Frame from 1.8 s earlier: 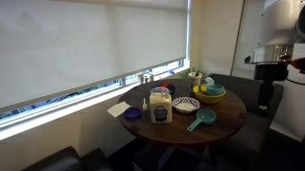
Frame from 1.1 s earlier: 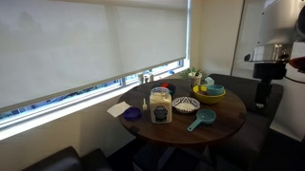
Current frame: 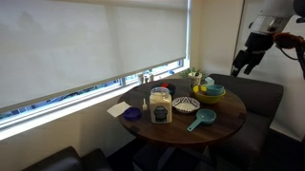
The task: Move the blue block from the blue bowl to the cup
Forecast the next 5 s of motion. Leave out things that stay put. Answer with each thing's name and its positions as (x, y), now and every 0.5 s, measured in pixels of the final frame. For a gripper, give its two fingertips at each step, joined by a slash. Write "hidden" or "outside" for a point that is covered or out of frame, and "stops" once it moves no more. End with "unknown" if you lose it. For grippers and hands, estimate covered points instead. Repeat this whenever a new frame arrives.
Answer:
gripper: (246, 74)/(234, 76) (242, 73)/(226, 72) (216, 72)/(201, 66) (201, 74)/(187, 68) (200, 71)/(187, 65) (186, 74)/(174, 71) (170, 80)/(157, 78) (171, 84)/(159, 82) (172, 88)/(160, 87) (169, 89)/(160, 88) (167, 87)/(157, 87)

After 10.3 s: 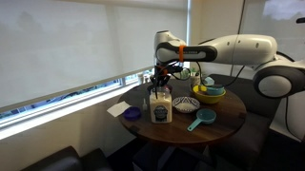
gripper: (162, 89)/(158, 90) (165, 88)/(155, 90) (163, 90)/(154, 91) (160, 89)/(155, 90) (161, 90)/(154, 91) (158, 89)/(152, 89) (159, 90)/(151, 90) (159, 92)/(152, 92) (161, 94)/(154, 94) (161, 95)/(155, 95) (157, 91)/(152, 91)

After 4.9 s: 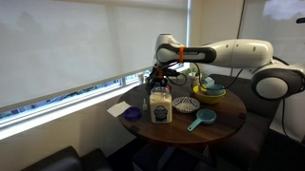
blue block: hidden (156, 83) (172, 75) (175, 69) (188, 69) (205, 65) (202, 69) (200, 68) (198, 69) hidden hidden
gripper: (158, 92)/(153, 92) (159, 83)/(153, 83) (176, 77)/(170, 77) (178, 71)/(173, 70) (193, 70)/(188, 71) (210, 65)/(205, 66) (207, 69)/(202, 70) (205, 68)/(200, 68) (203, 69)/(198, 69) (201, 69)/(194, 69) (198, 59)/(187, 57)

